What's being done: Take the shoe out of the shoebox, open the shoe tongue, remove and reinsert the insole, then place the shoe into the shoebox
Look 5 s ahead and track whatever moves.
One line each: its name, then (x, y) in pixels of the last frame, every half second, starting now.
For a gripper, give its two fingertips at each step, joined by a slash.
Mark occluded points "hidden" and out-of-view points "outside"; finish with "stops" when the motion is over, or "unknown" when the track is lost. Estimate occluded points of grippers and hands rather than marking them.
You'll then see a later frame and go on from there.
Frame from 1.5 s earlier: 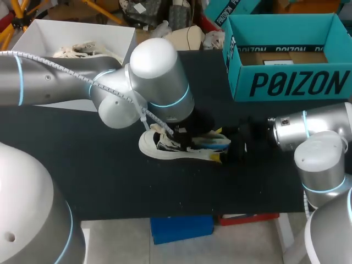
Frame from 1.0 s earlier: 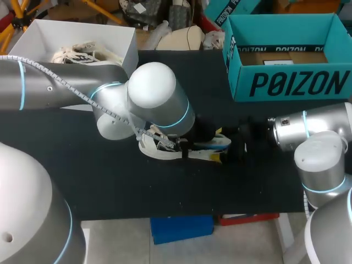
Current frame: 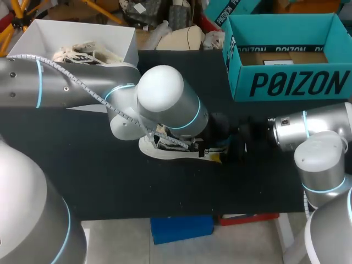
blue and white insole: (195, 142) (206, 125) (217, 109) (229, 92) (213, 86) (198, 80) (190, 79) (183, 79) stops
robot's left gripper: (214, 142)/(214, 146) (213, 143)/(213, 146) (231, 123)/(232, 126) (242, 81)/(243, 83) (218, 56)/(218, 58) (200, 52)/(200, 53) (190, 56)/(190, 57) (181, 49)/(181, 50) stops
robot's right gripper: (210, 157)/(211, 139) (209, 157)/(211, 139) (209, 157)/(211, 139) (209, 157)/(211, 139) (209, 157)/(211, 139) (209, 157)/(211, 139) (209, 157)/(211, 139) (210, 157)/(211, 139) (222, 150)/(223, 128) (225, 146)/(224, 125) (219, 148)/(219, 127)

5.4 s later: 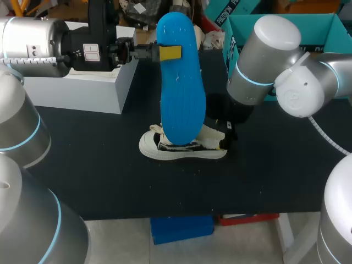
robot's right gripper: (219, 149)/(218, 127) (215, 150)/(214, 128) (215, 151)/(213, 129) (213, 148)/(209, 127) (215, 147)/(211, 124) (218, 148)/(215, 125) (219, 150)/(216, 127) (218, 154)/(215, 132) (218, 155)/(215, 133) (223, 149)/(220, 128) (214, 139)/(212, 118)

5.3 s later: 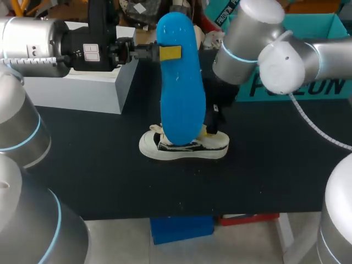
black and white canvas sneaker: (184, 142) (184, 142) (184, 142) (184, 142) (184, 142) (188, 138) (204, 120) (205, 115) (201, 115) (199, 123) (198, 129)
robot's right gripper: (206, 136)/(204, 115) (197, 136)/(195, 115) (188, 137)/(187, 117) (185, 138)/(185, 124) (184, 131)/(184, 130) (185, 129)/(185, 128) (206, 106)/(206, 106) (210, 101)/(211, 100) (205, 103)/(205, 103) (203, 114)/(203, 114) (203, 121)/(204, 121)

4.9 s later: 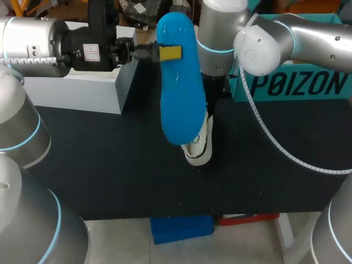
blue and white insole: (182, 79) (182, 79) (182, 79) (182, 79) (182, 79) (182, 79) (182, 79) (184, 82) (188, 87) (190, 98) (188, 115)
robot's left gripper: (181, 50)/(181, 51) (181, 50)/(181, 51) (181, 50)/(181, 51) (181, 50)/(181, 51) (181, 50)/(181, 51) (181, 50)/(181, 51) (181, 50)/(181, 51) (182, 55)/(182, 56) (191, 83)/(191, 86) (195, 87)/(195, 90) (195, 109)/(195, 113)
robot's right gripper: (203, 120)/(203, 120) (196, 116)/(213, 119) (188, 101)/(213, 108) (193, 102)/(217, 111) (199, 95)/(217, 108) (215, 99)/(226, 116) (222, 101)/(226, 117) stops

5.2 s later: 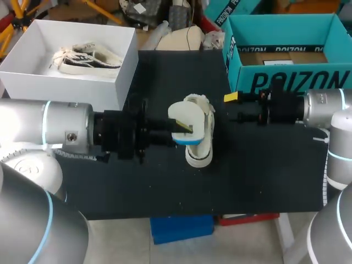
blue and white insole: (187, 122) (186, 134) (191, 150) (185, 163) (184, 151) (183, 140) stops
robot's left gripper: (191, 130)/(191, 134) (188, 144)/(188, 147) (192, 167)/(192, 170) (186, 190)/(186, 191) (185, 183)/(185, 184) (186, 162)/(186, 163) (187, 157)/(187, 159) stops
robot's right gripper: (224, 100)/(225, 115) (224, 100)/(225, 115) (224, 100)/(225, 115) (224, 100)/(225, 115) (224, 100)/(225, 115) (224, 100)/(225, 115) (224, 100)/(225, 115) (212, 105)/(217, 122) (196, 112)/(200, 125) (182, 119)/(185, 127) (179, 121)/(180, 124)

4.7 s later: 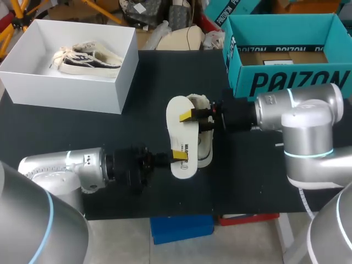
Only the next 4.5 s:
robot's left gripper: (187, 157)/(187, 159) (187, 157)/(186, 159) (179, 151)/(175, 158) (172, 135)/(157, 145) (177, 137)/(154, 138) (180, 133)/(154, 139) (190, 133)/(162, 144) (193, 136)/(162, 148) (199, 135)/(166, 143) (199, 129)/(166, 134)

